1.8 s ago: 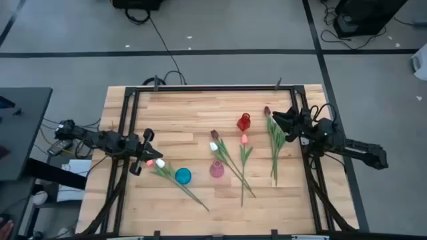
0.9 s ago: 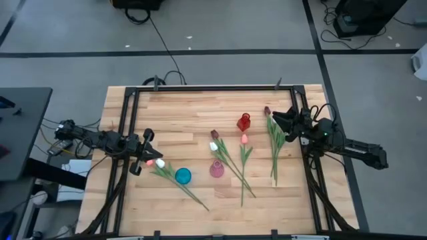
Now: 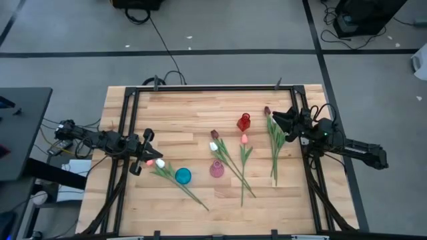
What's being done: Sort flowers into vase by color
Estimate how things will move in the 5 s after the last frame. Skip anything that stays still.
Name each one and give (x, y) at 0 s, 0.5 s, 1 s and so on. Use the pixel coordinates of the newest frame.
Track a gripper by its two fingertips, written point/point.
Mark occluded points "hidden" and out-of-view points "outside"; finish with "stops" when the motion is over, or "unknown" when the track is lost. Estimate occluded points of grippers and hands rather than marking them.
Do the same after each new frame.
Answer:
pink tulip: (173, 181) (173, 181) (173, 181) (173, 181) (173, 181) (173, 181) (173, 181) (173, 181) (173, 181) (170, 181) (155, 181)
robot's left gripper: (163, 156)/(162, 157) (160, 154)/(160, 155) (156, 146)/(156, 147) (165, 131)/(165, 132) (185, 154)/(185, 155) (172, 197)/(172, 198) (161, 185)/(164, 186) (158, 177)/(168, 177) (153, 172)/(162, 172) (153, 169)/(159, 168) (156, 163)/(157, 163)
robot's right gripper: (273, 116)/(273, 112) (273, 116)/(273, 112) (273, 115)/(274, 111) (264, 124)/(265, 122) (258, 121)/(259, 118) (257, 124)/(258, 120) (252, 131)/(253, 126) (253, 139)/(253, 133) (253, 143)/(253, 138) stops

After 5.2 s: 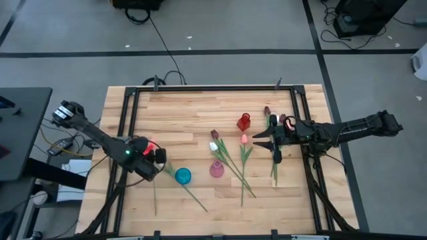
pink tulip: (153, 175) (167, 141) (201, 131) (214, 132) (222, 139) (221, 153) (217, 154) (215, 151) stops
robot's left gripper: (154, 154)/(154, 154) (171, 129)/(171, 129) (206, 125)/(206, 126) (219, 128)/(219, 129) (226, 132)/(226, 132) (226, 149)/(226, 151) (201, 151)/(206, 161) (162, 166)/(166, 175) (161, 167)/(162, 173) (161, 159)/(162, 164) (168, 166)/(167, 171)
robot's right gripper: (253, 143)/(253, 137) (253, 137)/(254, 132) (251, 134)/(252, 129) (253, 131)/(254, 126) (253, 132)/(254, 126) (253, 133)/(253, 128) (252, 134)/(253, 129) (252, 134)/(253, 129) (252, 136)/(253, 130) (251, 136)/(252, 131) (249, 137)/(249, 132)

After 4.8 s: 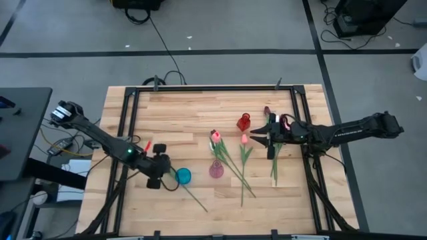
white tulip: (177, 181) (175, 179) (173, 176) (169, 169) (172, 162) (173, 161) (173, 161) (173, 161) (173, 161) (173, 160) (171, 158)
blue vase: (183, 176) (187, 169) (192, 163) (195, 159) stops
robot's left gripper: (170, 166)/(169, 171) (169, 167)/(167, 172) (165, 170)/(165, 170) (155, 158)/(155, 158) (159, 144)/(158, 145) (165, 156)/(167, 162) (167, 163)/(172, 163) (163, 156)/(167, 155) (162, 153)/(166, 151) (158, 150)/(162, 149) (158, 146)/(161, 144)
robot's right gripper: (250, 137)/(250, 132) (247, 137)/(248, 132) (247, 138)/(247, 133) (247, 138)/(247, 133) (247, 139)/(247, 134) (247, 139)/(247, 134) (247, 142)/(247, 137) (247, 146)/(247, 140) (249, 151)/(247, 146) stops

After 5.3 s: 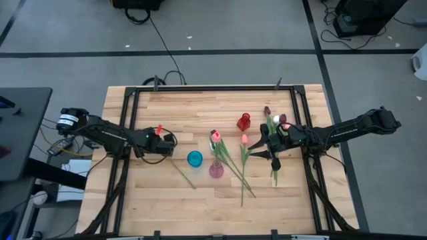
white tulip: (169, 158) (178, 151) (187, 144) (196, 137) (204, 147) (211, 148) (214, 147) (216, 148) (219, 151) stops
robot's left gripper: (159, 146)/(160, 145) (164, 140)/(164, 140) (191, 121)/(191, 121) (200, 129)/(200, 130) (205, 143)/(205, 143) (210, 139)/(210, 139) (218, 144)/(218, 144) (212, 136)/(212, 136) (221, 142)/(221, 142) (218, 145)/(219, 149) (206, 156)/(207, 165)
robot's right gripper: (250, 155)/(248, 149) (250, 155)/(248, 150) (256, 150)/(254, 144) (258, 138)/(258, 133) (258, 131)/(259, 126) (257, 130)/(258, 126) (257, 131)/(258, 126) (257, 131)/(258, 126) (257, 131)/(258, 126) stops

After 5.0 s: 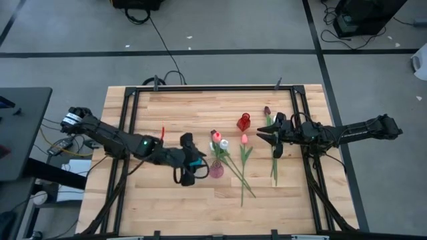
robot's left gripper: (206, 156)/(207, 165) (216, 152)/(219, 162) (219, 150)/(222, 159) (220, 150)/(223, 159) (220, 153)/(223, 159) (221, 159)/(221, 159) (220, 163)/(220, 163) (219, 159)/(222, 164) (217, 157)/(219, 162) (220, 155)/(222, 161) (221, 156)/(222, 157)

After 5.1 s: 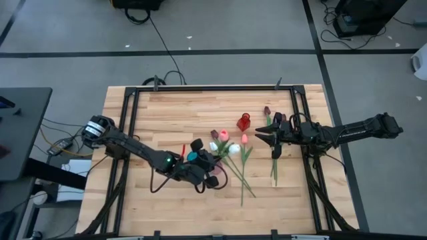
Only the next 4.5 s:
white tulip: (226, 155) (219, 154) (209, 151) (193, 142) (189, 141) (188, 142) (188, 137) (190, 122) (189, 107) (190, 98)
blue vase: (194, 158) (194, 158) (194, 158) (194, 159) (194, 159) (193, 158) (188, 150) (186, 136) (187, 124) (187, 120)
robot's left gripper: (222, 156)/(222, 157) (221, 160)/(221, 160) (206, 157)/(206, 158) (191, 146)/(191, 146) (192, 146)/(192, 146) (190, 147)/(190, 147) (188, 141)/(188, 142) (189, 123)/(190, 124) (189, 108)/(189, 109) (185, 104)/(188, 107)

